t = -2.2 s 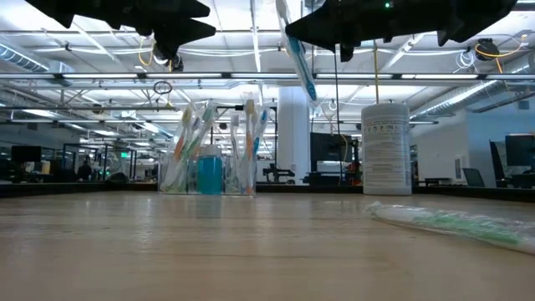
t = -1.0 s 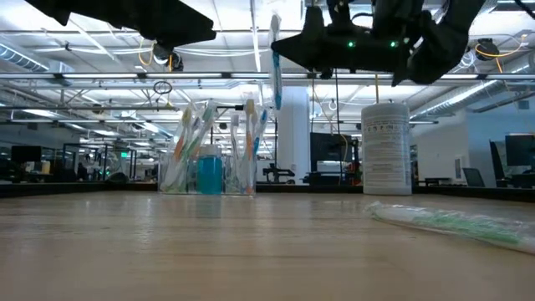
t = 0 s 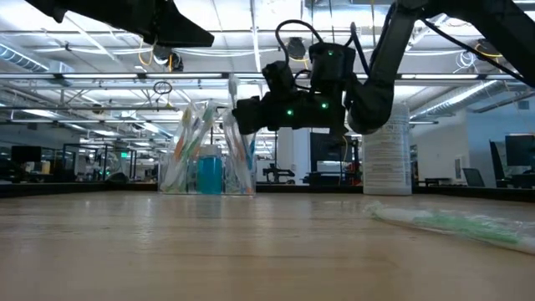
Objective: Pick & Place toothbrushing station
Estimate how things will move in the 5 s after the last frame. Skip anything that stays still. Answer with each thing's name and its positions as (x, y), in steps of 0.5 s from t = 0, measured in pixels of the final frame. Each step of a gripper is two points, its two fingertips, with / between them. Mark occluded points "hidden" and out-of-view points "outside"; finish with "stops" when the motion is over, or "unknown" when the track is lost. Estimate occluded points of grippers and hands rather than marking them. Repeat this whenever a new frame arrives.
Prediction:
wrapped blue toothbrush: (242, 128) (245, 136) (248, 144) stops
wrapped green toothbrush: (458, 227) (458, 227) (458, 227) (458, 227) (458, 227) (458, 227) (458, 227) (444, 227) (426, 225) (424, 226) (417, 226)
robot's left gripper: (213, 43)/(214, 40) (212, 47)/(213, 43) (211, 49)/(213, 45) (211, 50)/(213, 45) (211, 50)/(213, 43) (211, 53)/(212, 45) (210, 56)/(210, 48) stops
robot's right gripper: (235, 111)/(237, 111) (246, 117)/(247, 117) (248, 133)/(250, 133) (246, 142)/(253, 142) (255, 135)/(267, 133) (277, 89)/(286, 112) (425, 170)/(440, 188) (394, 202)/(408, 223) (364, 215)/(364, 216) (370, 197)/(370, 198) (363, 197)/(367, 210)

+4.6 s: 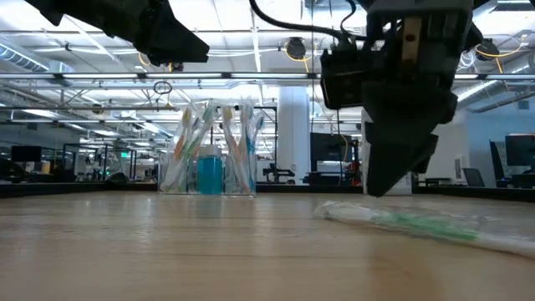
wrapped green toothbrush: (425, 226) (415, 226) (400, 222) (364, 195) (295, 137) (276, 124) (269, 92) (265, 60) (260, 48) (257, 114) (257, 114)
robot's left gripper: (209, 59)/(210, 50) (208, 59)/(210, 50) (208, 59)/(210, 49) (209, 56)/(211, 44) (213, 76)/(217, 54) (240, 134)/(252, 110) (276, 126)/(284, 94) (296, 94)/(299, 57) (298, 88)/(301, 61) (301, 75)/(301, 73) (299, 77)/(299, 76)
robot's right gripper: (374, 191)/(374, 195) (355, 204)/(359, 217) (330, 225)/(328, 224) (316, 202)/(315, 201) (274, 139)/(272, 137) (269, 122)/(266, 119) (266, 103)/(264, 99) (266, 57)/(263, 52) (257, 53)/(255, 49) (252, 50)/(248, 40) (250, 43)/(241, 27)

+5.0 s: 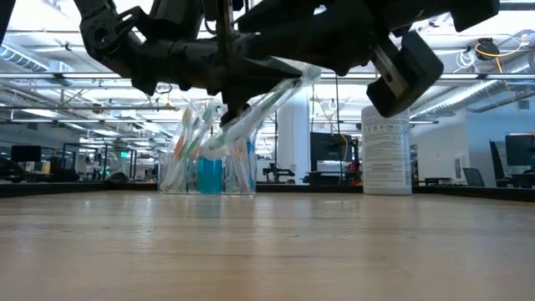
wrapped green toothbrush: (257, 114) (257, 107) (244, 62) (239, 27) (237, 26) (237, 15) (241, 10) (248, 10) (252, 18) (255, 27) (254, 25)
robot's left gripper: (299, 77)/(299, 76) (291, 74)/(291, 72) (262, 15)/(262, 14) outside outside outside outside outside outside outside (270, 17)/(270, 3)
robot's right gripper: (250, 43)/(241, 27) (255, 39)/(249, 26) (268, 22)/(267, 23) (245, 25)/(248, 33) (240, 6)/(242, 17) (261, 8)/(261, 19) outside outside outside (248, 12)/(249, 13) (247, 3)/(247, 5)

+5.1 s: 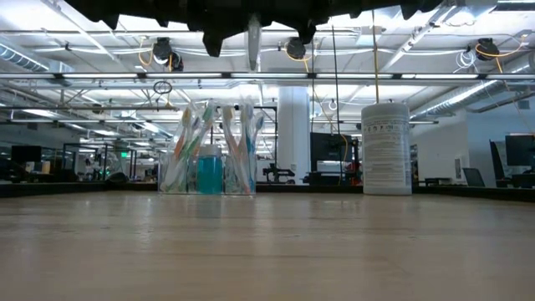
wrapped green toothbrush: (253, 23) (254, 30) (254, 36) (254, 42) (214, 38) (187, 45) (180, 97) (176, 127) (175, 137) (174, 147) (175, 149)
robot's left gripper: (270, 17)/(270, 7) (271, 10)/outside (271, 2)/outside (269, 18)/(270, 15) (235, 29)/(235, 27) (198, 27)/(198, 26) (191, 84)/(191, 83) (188, 127)/(188, 127) (186, 142)/(187, 140) (176, 157)/(177, 156) (181, 154)/(184, 148)
robot's right gripper: (247, 5)/(248, 7) (248, 9)/(248, 12) (248, 10)/(248, 13) (252, 31)/(255, 38) (261, 48)/(264, 56) stops

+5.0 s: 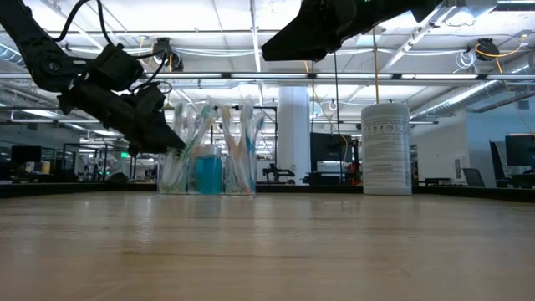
wrapped teal-bristled toothbrush: (192, 145) (192, 145) (192, 145) (192, 145) (192, 145) (191, 145) (191, 145) (186, 140) (181, 138) (183, 146) (184, 147)
robot's left gripper: (181, 154)/(184, 148) (182, 132)/(187, 121) (186, 95)/(186, 85) (195, 102)/(197, 98) (213, 93)/(217, 89) (214, 110)/(218, 108) (213, 105)/(214, 105) (201, 100)/(202, 100) (190, 92)/(191, 92) (191, 107)/(193, 107) (189, 106)/(196, 105)

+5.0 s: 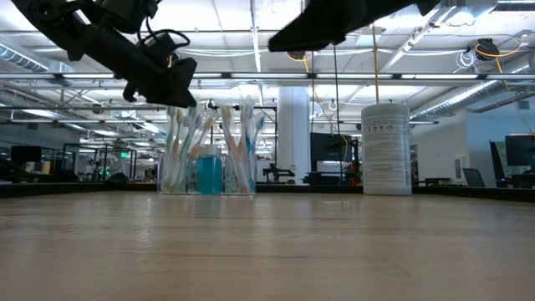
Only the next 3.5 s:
robot's left gripper: (189, 106)/(196, 105) (178, 72)/(187, 68) (157, 41)/(159, 39) (137, 22)/(137, 20) (122, 27)/(122, 25) (127, 30)/(126, 28) (135, 53)/(134, 50) (136, 54)/(134, 52)
robot's right gripper: (267, 42)/(267, 46) (297, 12)/(296, 20) outside outside/(349, 5) (412, 12)/(403, 23) (430, 25)/(419, 35) (436, 34)/(423, 45) (435, 47)/(422, 57)

